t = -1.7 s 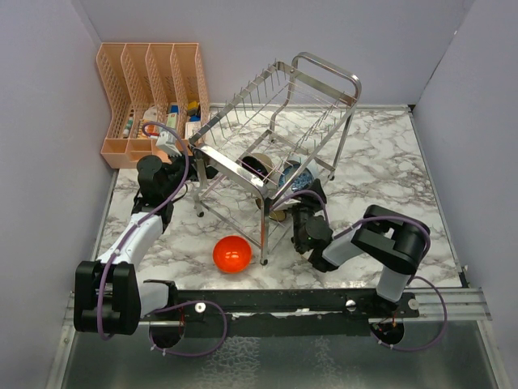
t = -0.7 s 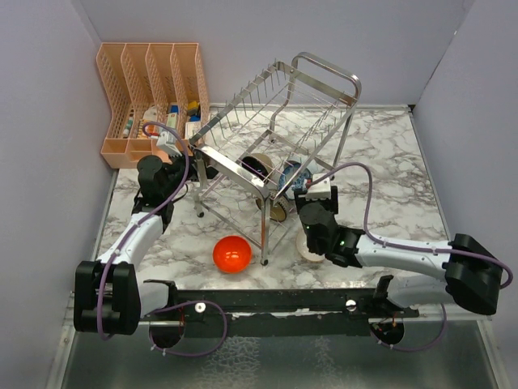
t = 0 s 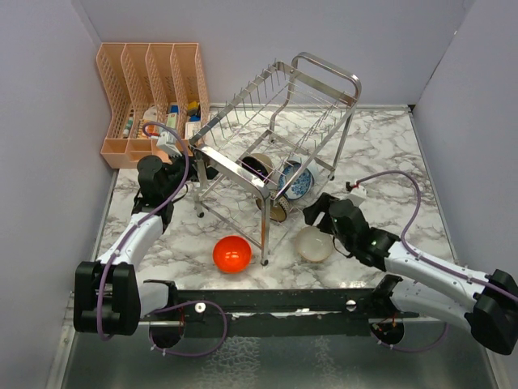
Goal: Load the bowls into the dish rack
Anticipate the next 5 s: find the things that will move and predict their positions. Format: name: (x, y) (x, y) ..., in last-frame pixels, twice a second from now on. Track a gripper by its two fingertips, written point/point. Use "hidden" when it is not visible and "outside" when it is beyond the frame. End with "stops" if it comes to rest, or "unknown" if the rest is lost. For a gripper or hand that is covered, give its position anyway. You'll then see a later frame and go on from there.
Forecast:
robot's right gripper: (306, 209)/(323, 215) (304, 189)/(318, 196) (299, 184)/(311, 190) (296, 179)/(311, 186) (297, 180)/(309, 185) (306, 184)/(307, 185) (310, 183)/(311, 183) (313, 179)/(314, 179) (313, 174)/(314, 174) (314, 179)/(316, 179) (301, 181)/(302, 180)

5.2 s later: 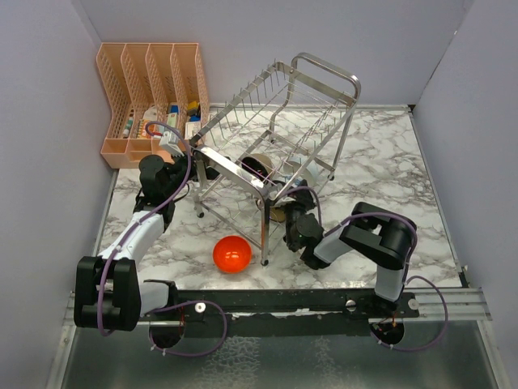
blue patterned bowl: (295, 188) (295, 183) (295, 179) (295, 178) (295, 178) (295, 178) (294, 177) stops
robot's right gripper: (300, 181)/(301, 180) (295, 188)/(305, 184) (300, 186)/(316, 181) (307, 181)/(329, 179) (301, 209)/(328, 212) (300, 198)/(318, 206) (299, 184)/(315, 193) (301, 180)/(314, 188) (299, 174)/(310, 182) (296, 179)/(308, 187) (301, 187)/(302, 188)

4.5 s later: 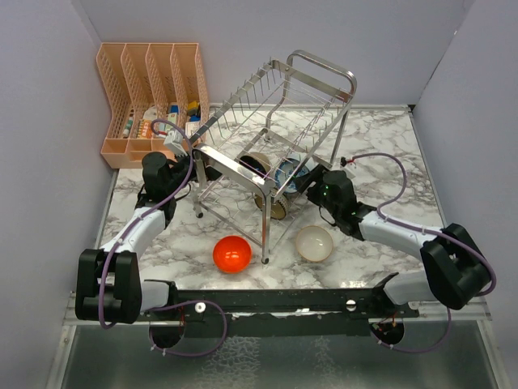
blue patterned bowl: (291, 176) (291, 175) (291, 173) (295, 175) (313, 186) (327, 195) (329, 194) (332, 194) (334, 193) (337, 191) (339, 188)
robot's left gripper: (216, 161)/(232, 160) (216, 161)/(232, 160) (216, 161)/(232, 160) (216, 161)/(232, 160) (216, 162)/(232, 161) (196, 159)/(217, 152) (152, 184)/(175, 169) (181, 175)/(195, 179) (186, 161)/(198, 183) (170, 99)/(179, 112) (205, 57)/(215, 56)
robot's right gripper: (297, 179)/(308, 187) (301, 187)/(302, 188) (302, 186)/(302, 186) (301, 176)/(302, 176) (317, 180)/(317, 180) (340, 200)/(341, 200) (343, 201)/(343, 202) (343, 201)/(343, 201) (346, 192)/(347, 192) (349, 192)/(349, 192) (351, 187)/(351, 187)

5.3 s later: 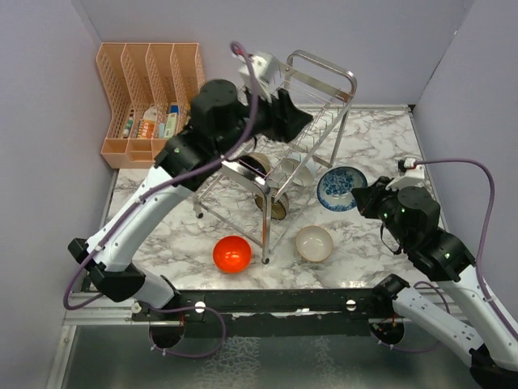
blue patterned bowl: (342, 189) (348, 191) (354, 194) (357, 194) (359, 195) (358, 203) (356, 210) (355, 214) (354, 218) (353, 222) (354, 223)
robot's left gripper: (293, 106)/(308, 112) (322, 179)/(338, 199) (314, 184)/(336, 210) (321, 180)/(342, 199) (340, 186)/(351, 195) (344, 178)/(348, 181) (348, 192)/(351, 195) (343, 204)/(345, 208) (346, 215)/(347, 219) (347, 208)/(349, 212) (350, 201)/(352, 205)
robot's right gripper: (356, 188)/(356, 188) (365, 189)/(366, 190) (366, 191)/(367, 191) (368, 193)/(369, 193) (367, 192)/(368, 192) (367, 194)/(369, 194) (367, 197)/(392, 189) (363, 234)/(382, 205) (354, 251)/(364, 216) (348, 244)/(357, 217) (350, 236)/(357, 214)

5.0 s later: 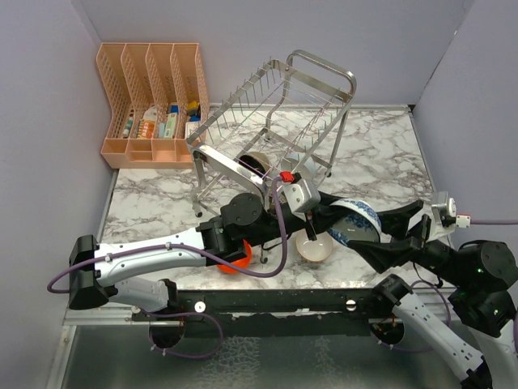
blue patterned bowl: (354, 223) (353, 223) (352, 221) (351, 226) (354, 219) (357, 209) (358, 204) (359, 201) (358, 208) (357, 216) (357, 217)
robot's left gripper: (350, 202)/(352, 206) (349, 203)/(351, 207) (348, 200)/(350, 204) (346, 197)/(351, 205) (341, 189)/(349, 202) (330, 174)/(351, 195) (328, 188)/(355, 210) (348, 188)/(349, 188) (348, 188)/(349, 188) (353, 200)/(354, 201) (356, 198)/(357, 200)
robot's right gripper: (350, 236)/(357, 215) (352, 230)/(362, 206) (349, 221)/(357, 204) (351, 210)/(361, 198) (356, 198)/(358, 196) (366, 191)/(369, 190) (368, 184)/(371, 183) (370, 185)/(373, 184) (368, 191)/(388, 182) (369, 218)/(391, 196) (362, 233)/(375, 214)

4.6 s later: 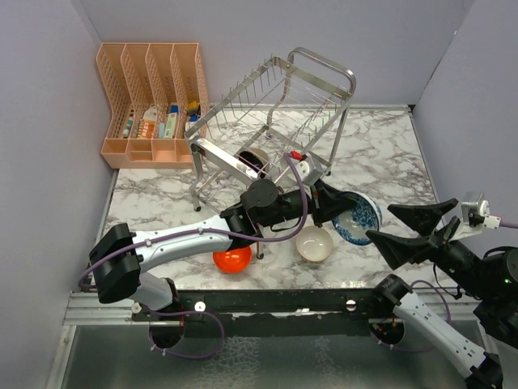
blue patterned bowl: (357, 217) (357, 217) (357, 218) (358, 218) (356, 213) (357, 219) (357, 223) (355, 222) (347, 220) (336, 210) (320, 191)
robot's left gripper: (354, 198)/(354, 199) (357, 199)/(357, 201) (357, 199)/(357, 201) (357, 198)/(357, 200) (355, 195)/(356, 196) (355, 194)/(355, 195) (357, 189)/(360, 195) (357, 191)/(358, 192) (354, 179)/(355, 180) (364, 191)/(365, 192) (349, 234)/(349, 235)
robot's right gripper: (368, 226)/(387, 203) (356, 233)/(369, 215) (357, 225)/(369, 206) (353, 220)/(363, 205) (350, 213)/(360, 200) (351, 209)/(363, 198) (358, 202)/(364, 198) (359, 201)/(365, 198) (356, 204)/(363, 202) (347, 196)/(354, 196) (332, 180)/(340, 179)

